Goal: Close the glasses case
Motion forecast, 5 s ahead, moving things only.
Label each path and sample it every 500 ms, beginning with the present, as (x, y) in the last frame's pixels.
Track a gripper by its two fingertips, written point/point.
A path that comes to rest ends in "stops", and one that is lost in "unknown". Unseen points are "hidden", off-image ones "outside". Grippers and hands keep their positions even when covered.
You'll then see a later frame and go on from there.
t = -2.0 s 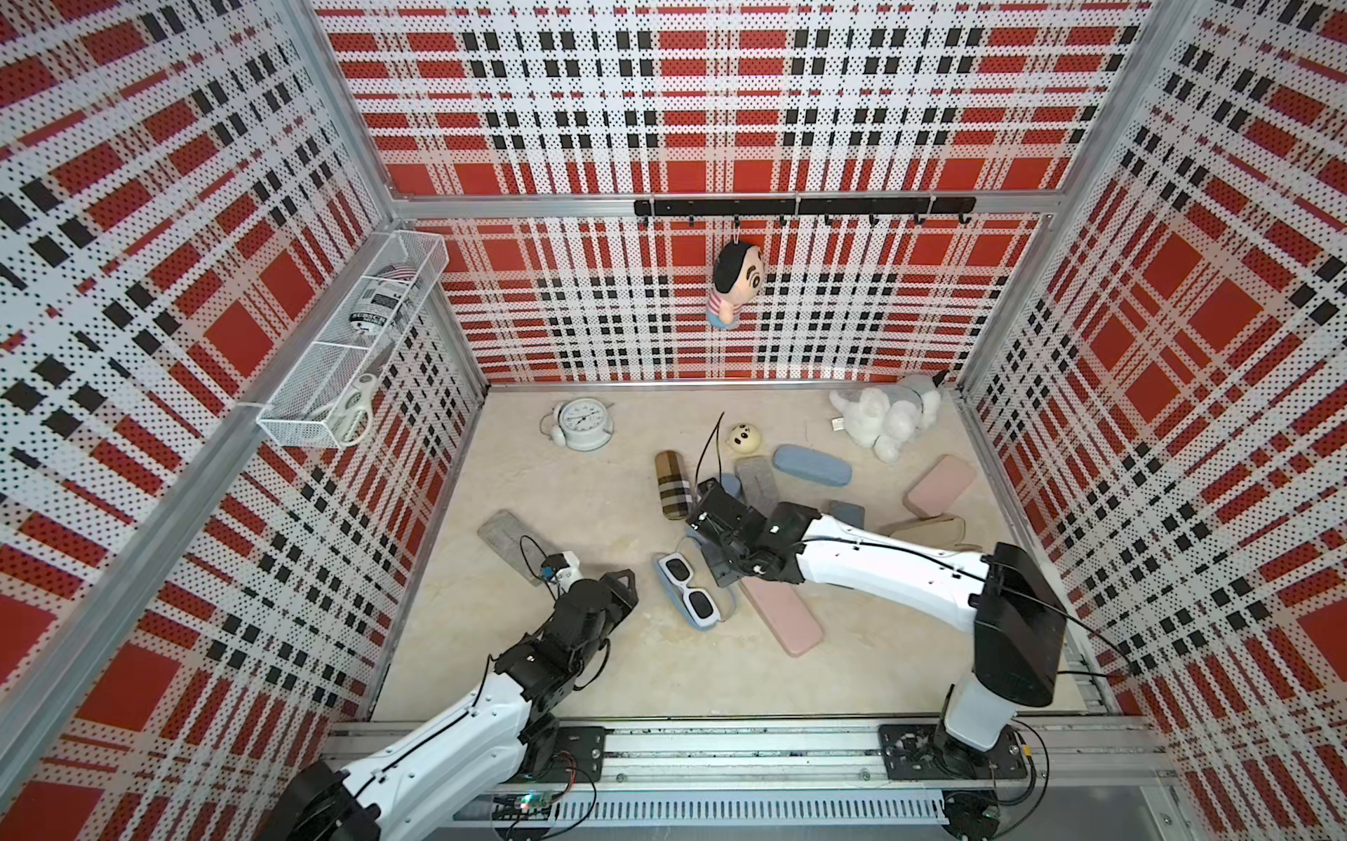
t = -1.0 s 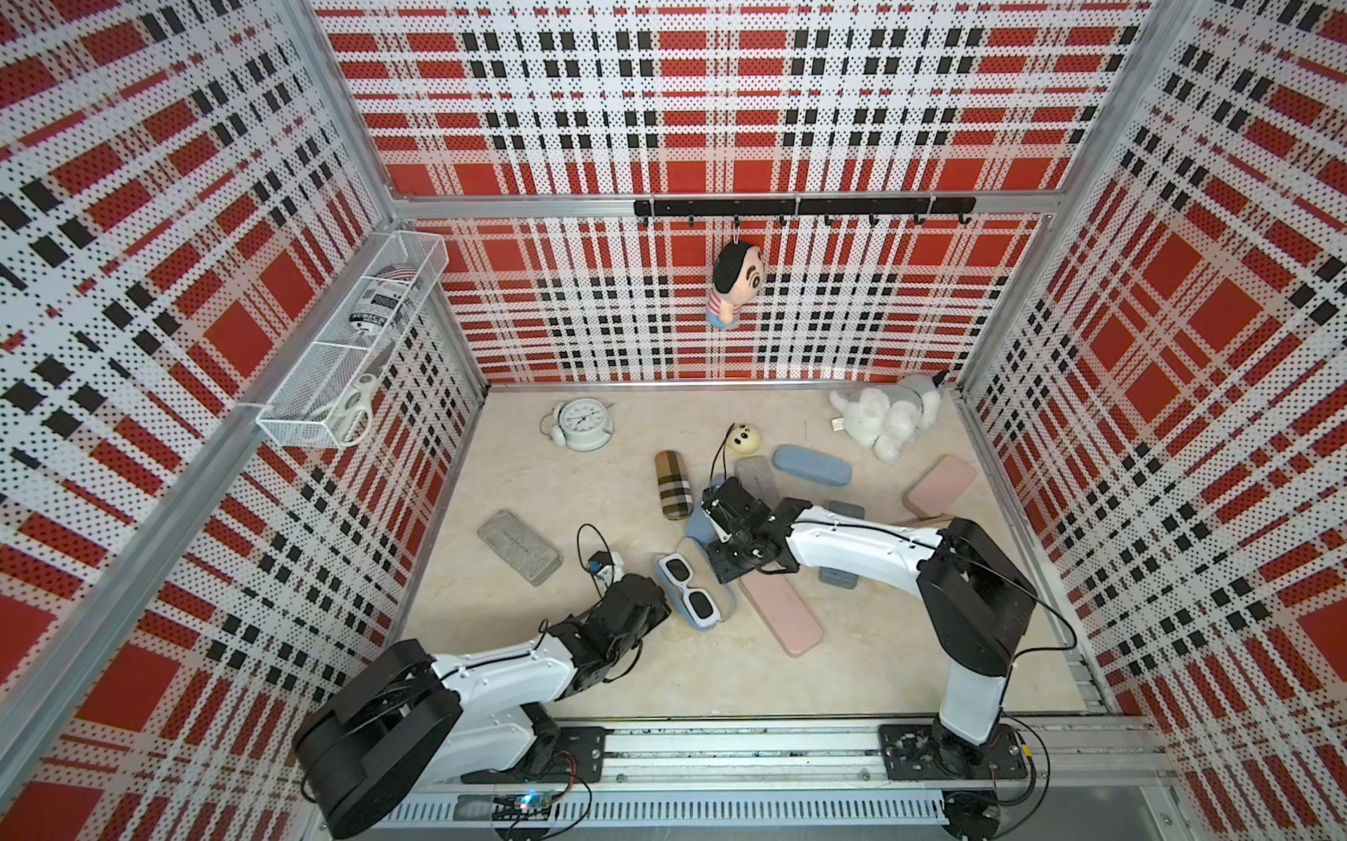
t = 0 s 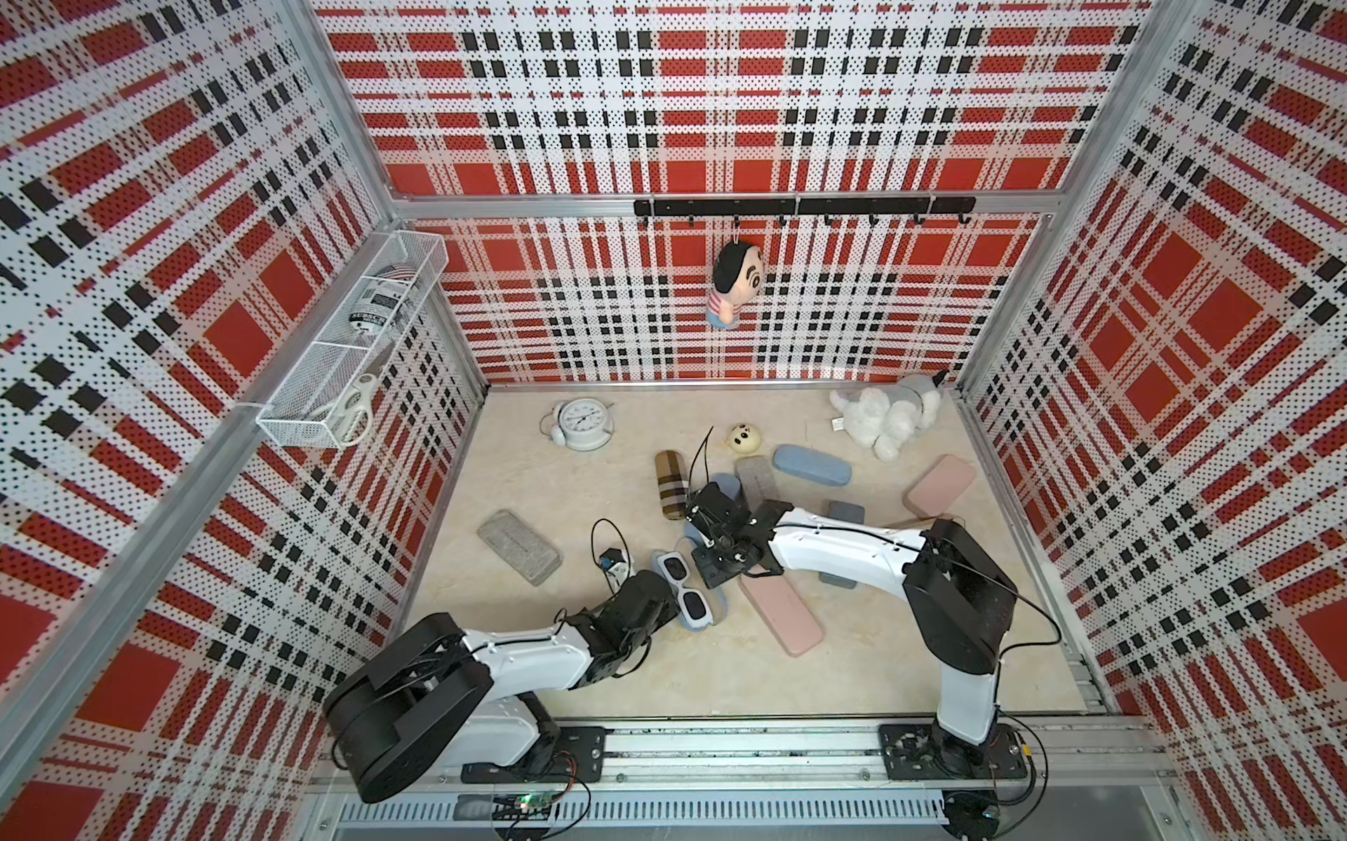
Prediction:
robot's left gripper: (668, 593)/(670, 592) (667, 595)/(669, 594) (673, 592)/(675, 591) (675, 587)/(677, 586) (647, 582)/(661, 570) (609, 588)/(634, 561) (594, 598)/(618, 569) (590, 599)/(614, 569) (603, 583)/(631, 554) (686, 509)/(724, 484) (719, 470)/(755, 448)
robot's right gripper: (709, 567)/(710, 567) (703, 569)/(704, 569) (671, 582)/(671, 581) (670, 583)/(671, 582) (661, 574)/(693, 557) (673, 591)/(710, 570) (677, 596)/(688, 590) (636, 589)/(666, 579) (676, 537)/(722, 525) (816, 531)/(873, 546) (884, 558)/(934, 591)

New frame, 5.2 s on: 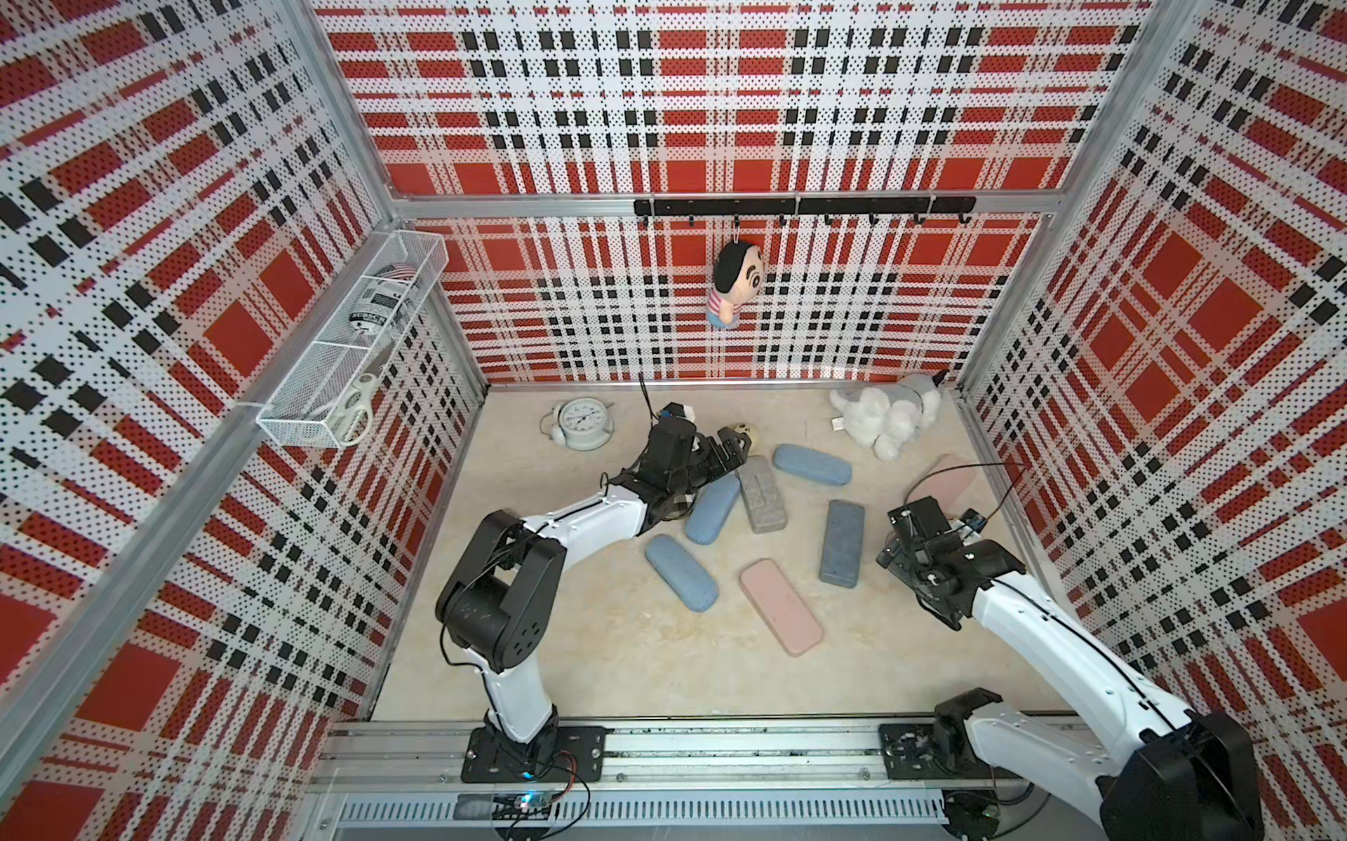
blue glasses case with white sunglasses: (682, 572) (682, 572) (682, 572) (682, 572) (682, 572) (682, 572) (682, 572) (680, 572) (674, 571) (650, 568) (625, 568)
tan glasses case: (926, 540) (926, 540) (926, 539) (919, 541) (907, 545) (877, 542) (807, 542) (739, 562) (712, 574) (697, 583) (698, 589)
robot's left gripper: (714, 463)/(749, 441) (710, 460)/(744, 437) (704, 455)/(739, 432) (703, 454)/(738, 431) (702, 457)/(737, 434) (700, 467)/(734, 444) (683, 473)/(718, 449) (623, 485)/(656, 457) (599, 506)/(631, 475) (600, 514)/(632, 484) (605, 524)/(638, 495)
robot's right gripper: (898, 555)/(946, 593) (909, 568)/(954, 607) (905, 566)/(937, 594) (916, 575)/(925, 583) (921, 584)/(927, 588) (904, 595)/(910, 598) (839, 566)/(845, 567) (770, 577)/(776, 576) (753, 589)/(759, 588) (719, 604)/(724, 602) (744, 607)/(750, 605)

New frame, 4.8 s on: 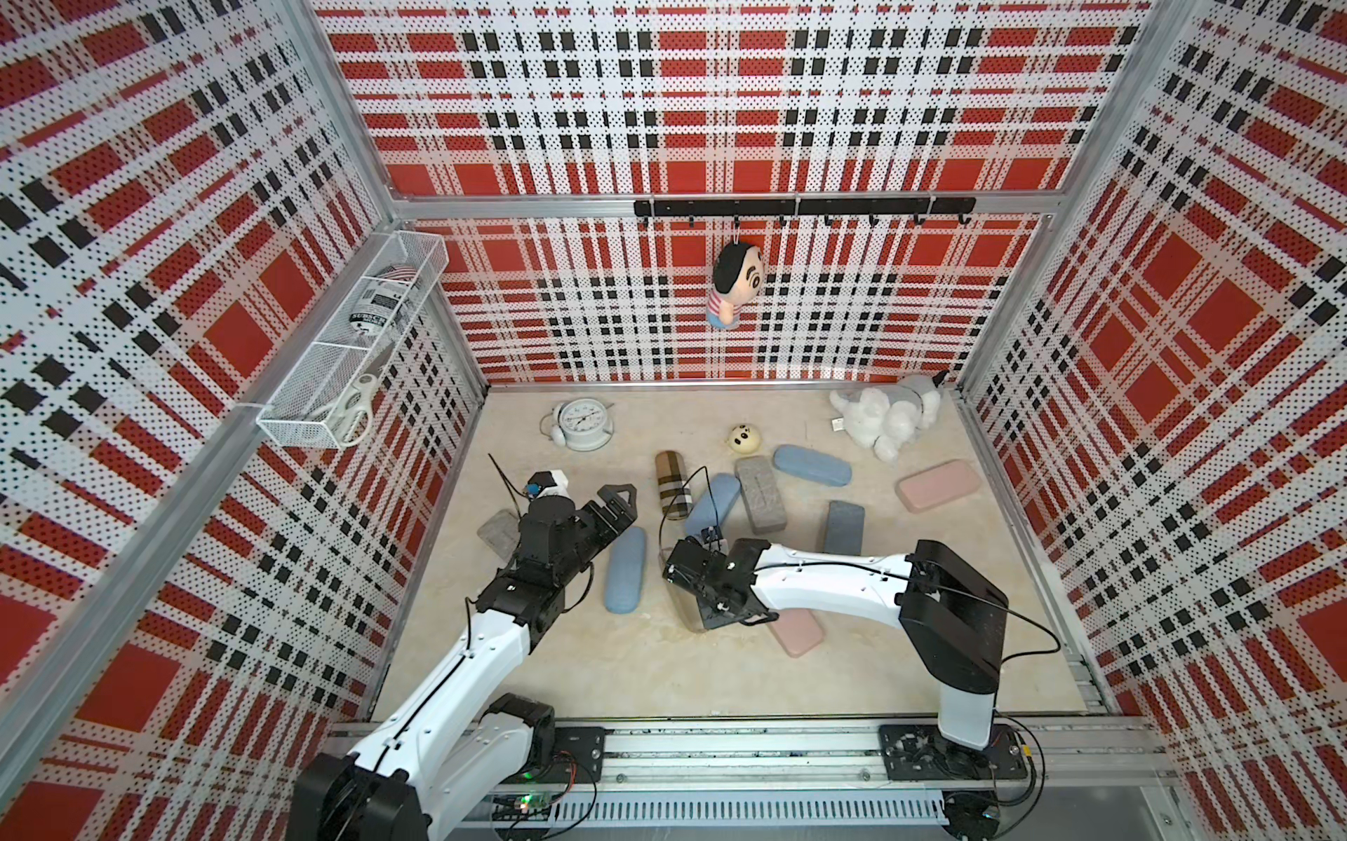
tan glasses case: (690, 589) (714, 589) (721, 587) (722, 587) (722, 587) (723, 582) (724, 580) (718, 580) (715, 580) (711, 580) (702, 582)
robot's left gripper: (600, 519)/(632, 488) (624, 540)/(658, 512) (654, 545)/(656, 544) (669, 577)/(671, 576) (684, 595)/(686, 595) (700, 586)/(702, 585) stops
robot's right gripper: (726, 604)/(732, 602) (738, 610)/(763, 604) (767, 573)/(768, 573) (762, 576)/(762, 576) (752, 581)/(753, 581) (751, 576)/(751, 576) (746, 573)/(747, 573) (739, 579)/(740, 579) (735, 582)/(736, 581) (733, 584)/(733, 583) (717, 587)/(718, 587)

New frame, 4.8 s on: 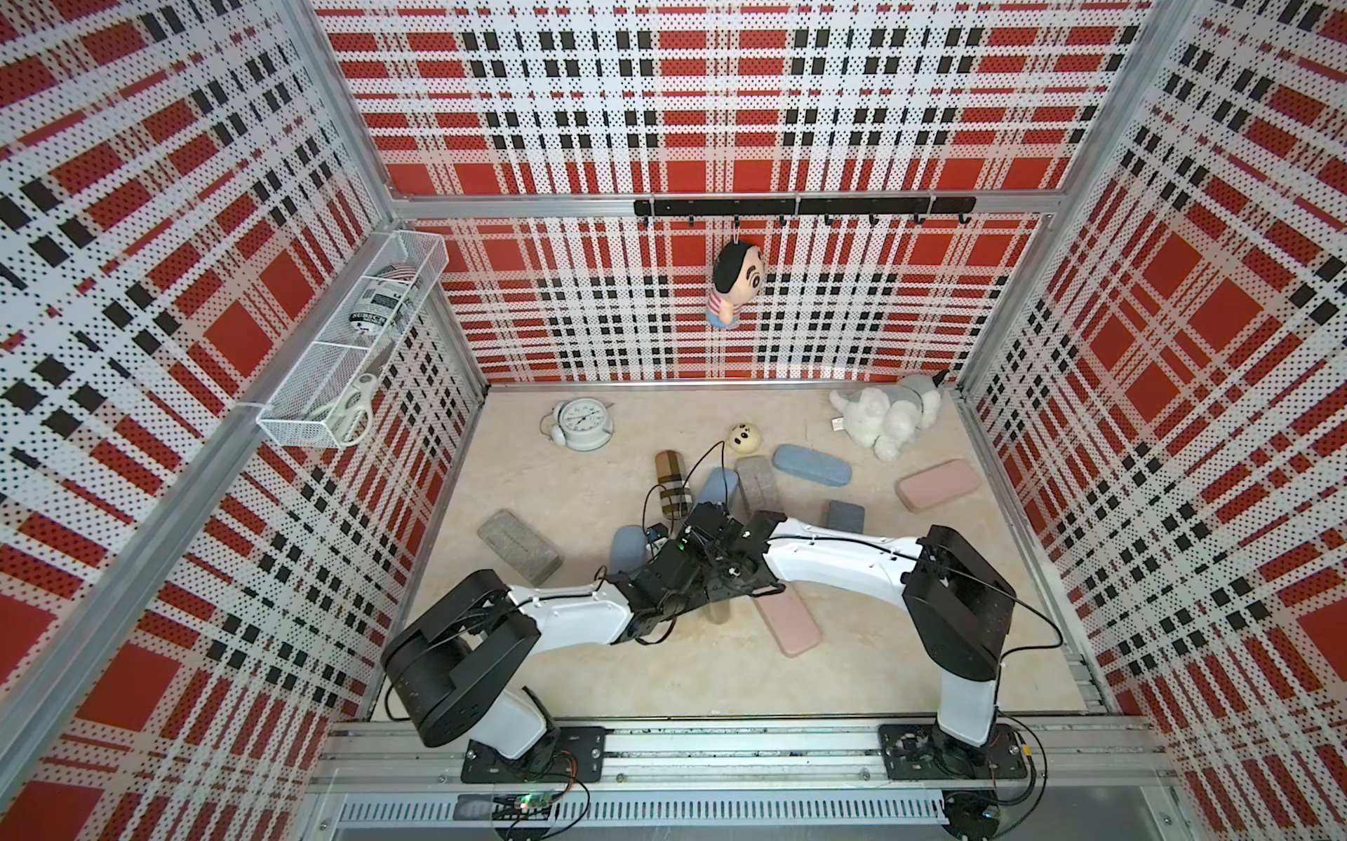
tan glasses case: (707, 580) (697, 583) (686, 587) (685, 583) stops
dark blue rectangular case: (842, 542) (842, 542) (842, 542) (842, 542) (842, 542) (842, 542) (842, 542) (842, 542) (838, 542) (812, 519) (808, 517)
robot's left gripper: (698, 587)/(700, 586) (695, 588)/(697, 587) (679, 561)/(681, 560) (660, 560)/(662, 559) (648, 558)/(650, 557) (632, 553)/(651, 539) (655, 500)/(695, 477) stops
robot's right gripper: (724, 586)/(725, 586) (717, 589)/(717, 589) (708, 589)/(718, 587) (714, 588)/(725, 586) (677, 573)/(688, 571) (678, 556)/(712, 549) (777, 482)/(831, 485) (813, 547)/(867, 550) (811, 551)/(857, 556) (794, 530)/(828, 531) (787, 520)/(831, 518)

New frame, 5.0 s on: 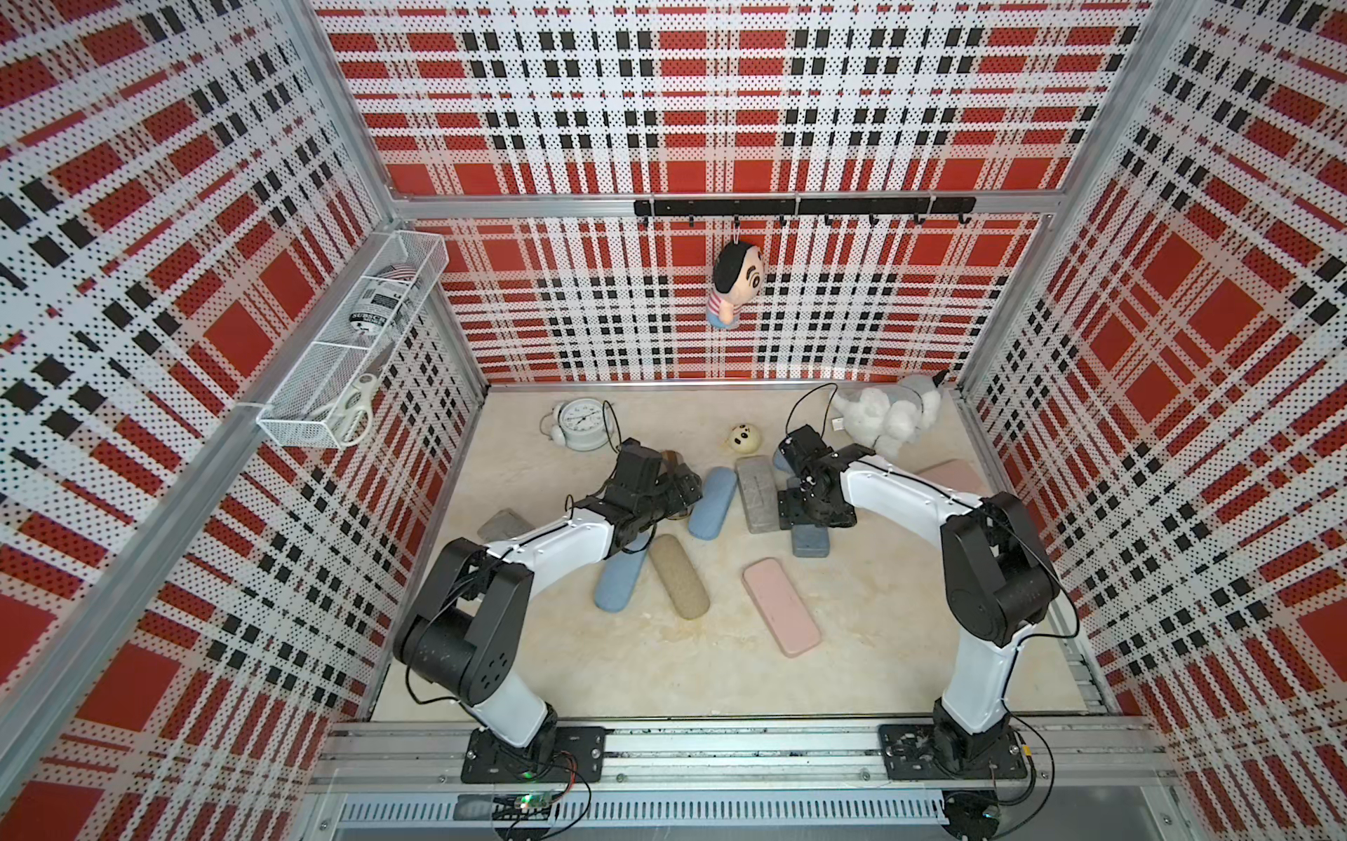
pink rectangular case: (781, 606) (781, 606) (781, 606) (781, 606) (781, 606) (781, 606) (781, 606) (781, 607) (783, 589) (810, 559) (843, 528)
robot's left gripper: (660, 503)/(699, 480) (647, 514)/(686, 490) (639, 516)/(678, 491) (637, 523)/(676, 498) stops
robot's right gripper: (787, 520)/(831, 518) (749, 497)/(792, 491) (746, 511)/(783, 505) (749, 517)/(781, 515) (748, 538)/(786, 536) (749, 547)/(799, 538) (762, 616)/(812, 598) (765, 633)/(800, 619) (767, 622)/(802, 610) (831, 541)/(871, 543) (853, 537)/(889, 537)

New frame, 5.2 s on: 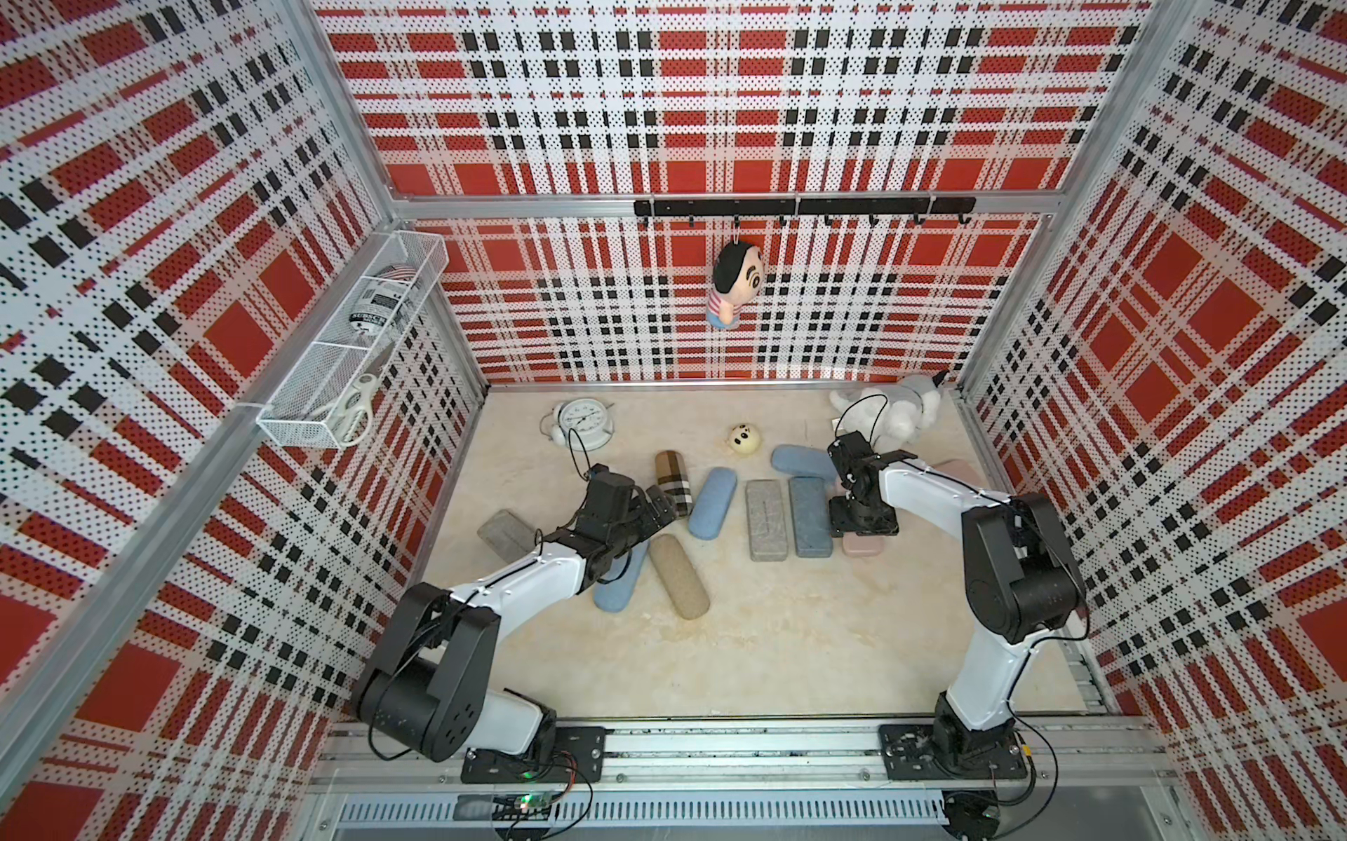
pink rectangular case: (857, 515) (845, 517) (834, 519) (834, 519) (834, 519) (834, 519) (834, 519) (834, 519) (834, 519) (830, 521) (821, 521)
pink rectangular case: (939, 484) (939, 484) (939, 484) (939, 484) (939, 484) (939, 484) (939, 484) (937, 502) (894, 518) (872, 521) (863, 521)
robot's left gripper: (633, 526)/(671, 500) (630, 529)/(667, 502) (629, 532)/(666, 505) (629, 530)/(666, 502) (627, 526)/(663, 498) (630, 523)/(665, 496) (632, 522)/(668, 495) (642, 513)/(679, 487) (627, 501)/(664, 473) (616, 510)/(652, 481) (615, 513)/(651, 484)
robot's right gripper: (842, 530)/(877, 529) (826, 532)/(860, 530) (813, 535)/(851, 531) (843, 502)/(892, 505) (892, 471)/(941, 491) (906, 475)/(950, 502) (916, 475)/(956, 505) (919, 492)/(946, 511) (869, 523)/(903, 533) (853, 531)/(888, 535) (841, 531)/(877, 529)

